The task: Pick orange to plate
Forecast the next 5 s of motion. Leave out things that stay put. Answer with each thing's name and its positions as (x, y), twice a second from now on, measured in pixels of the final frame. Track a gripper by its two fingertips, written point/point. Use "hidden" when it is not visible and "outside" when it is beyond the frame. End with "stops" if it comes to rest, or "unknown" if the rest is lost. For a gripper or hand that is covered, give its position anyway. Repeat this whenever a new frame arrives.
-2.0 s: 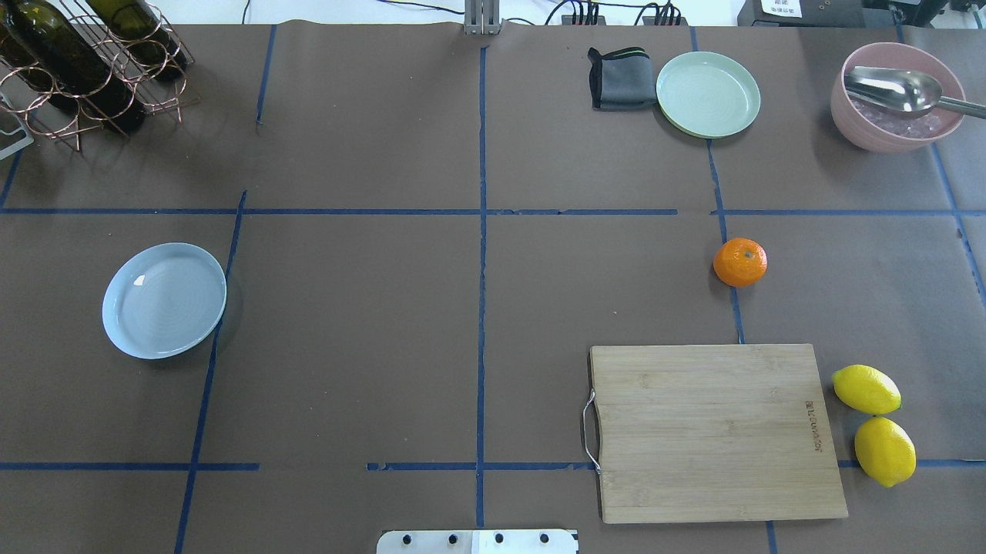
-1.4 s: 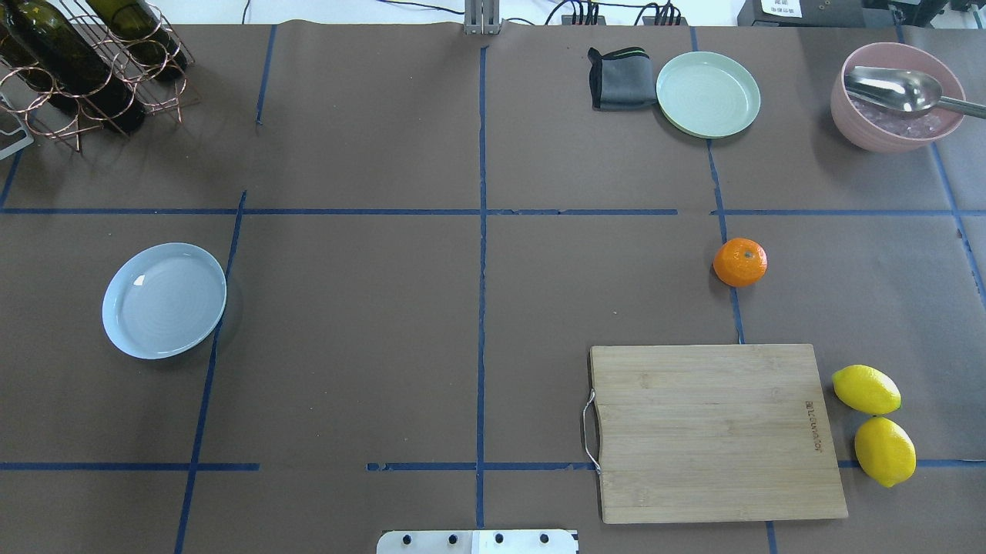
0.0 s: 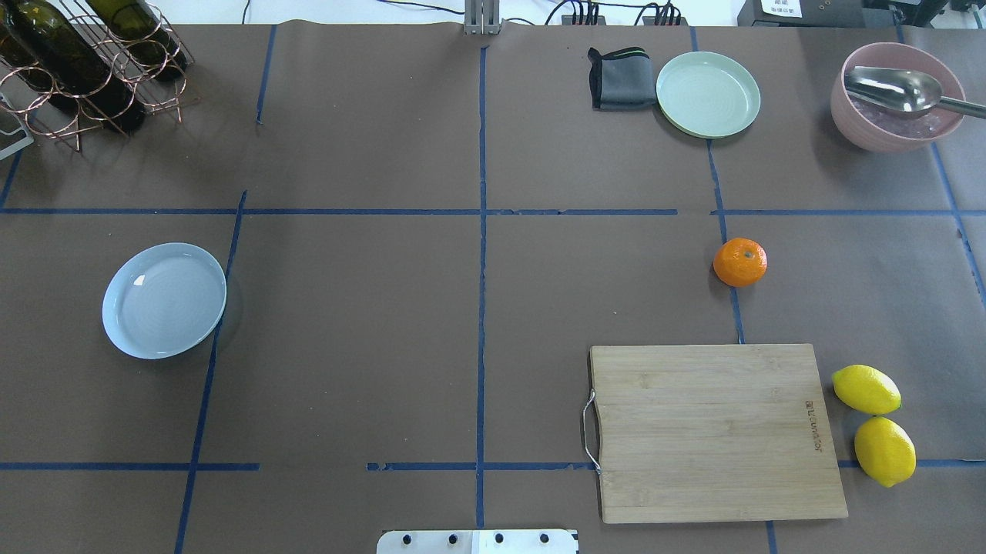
light blue plate: (165, 300) (165, 300) (165, 300) (165, 300) (165, 301) (164, 303) (163, 306) (172, 306) (223, 234) (353, 203) (459, 248)
robot's left gripper: outside (5, 234)/(60, 234) (62, 276)/(114, 271) (81, 298)/(133, 294) (86, 306)/(136, 302) (97, 310)/(126, 308) (112, 310)/(116, 309) (113, 304)/(116, 304) (144, 249)/(146, 248) (292, 212)/(294, 212) (416, 272)/(418, 271)
robot's right gripper: outside outside outside outside outside outside outside outside (984, 178)/outside (972, 180)/outside (952, 181)/outside

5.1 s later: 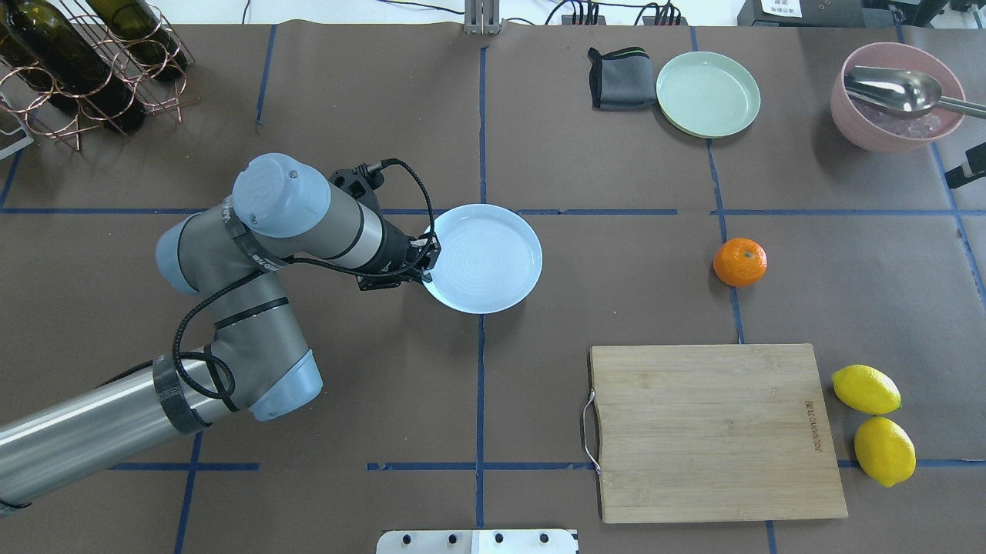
orange: (739, 262) (739, 262) (739, 262) (739, 262) (739, 262) (739, 262) (739, 262) (738, 262) (719, 253) (663, 231) (585, 237)
robot's left gripper: (423, 277)/(425, 276) (419, 277)/(427, 273) (359, 249)/(402, 230) (267, 211)/(326, 200) (215, 190)/(276, 185) (209, 186)/(271, 181) (207, 184)/(269, 178) (206, 182)/(268, 176) (201, 177)/(263, 173) (132, 151)/(196, 155) (66, 157)/(132, 168)
robot's right gripper: (951, 182)/outside (934, 186)/outside (846, 202)/(906, 203) (763, 238)/(821, 235) (721, 251)/(776, 245) (713, 254)/(767, 248) (713, 259)/(767, 253) (710, 262)/(763, 256) (703, 258)/(746, 253) (638, 227)/(683, 222) (551, 230)/(597, 226)

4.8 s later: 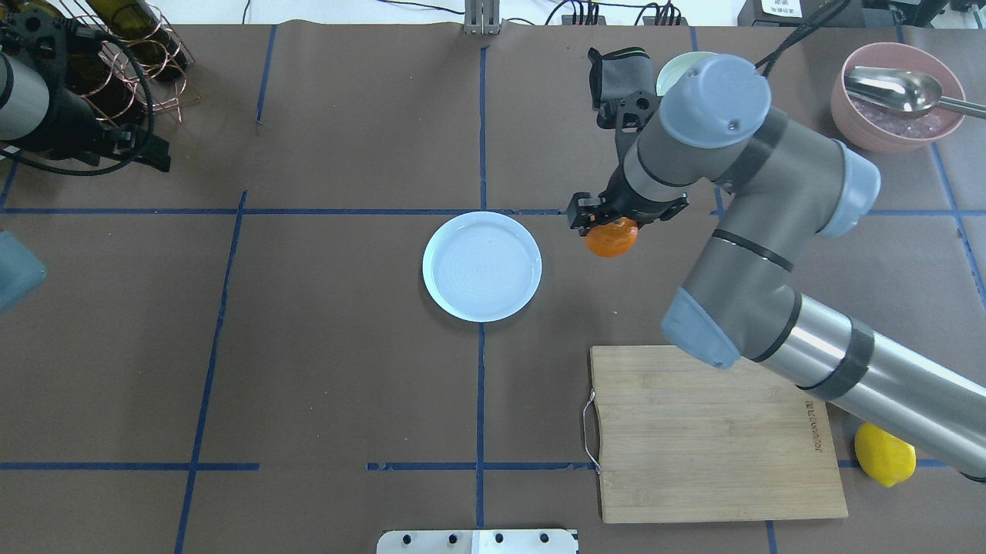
orange: (610, 232) (539, 244) (497, 256) (487, 260) stops
robot's left gripper: (99, 157)/(165, 164) outside/(51, 147) outside/(11, 140) outside/(6, 141) outside/(5, 143) outside/(1, 148) outside outside outside outside outside
robot's right gripper: (584, 229)/(631, 225) (501, 236)/(547, 231) (476, 256)/(520, 249) (466, 261)/(509, 255) (448, 247)/(504, 243) (496, 192)/(556, 191) (649, 168)/(713, 160) (825, 150)/(886, 138) (964, 175)/outside outside outside

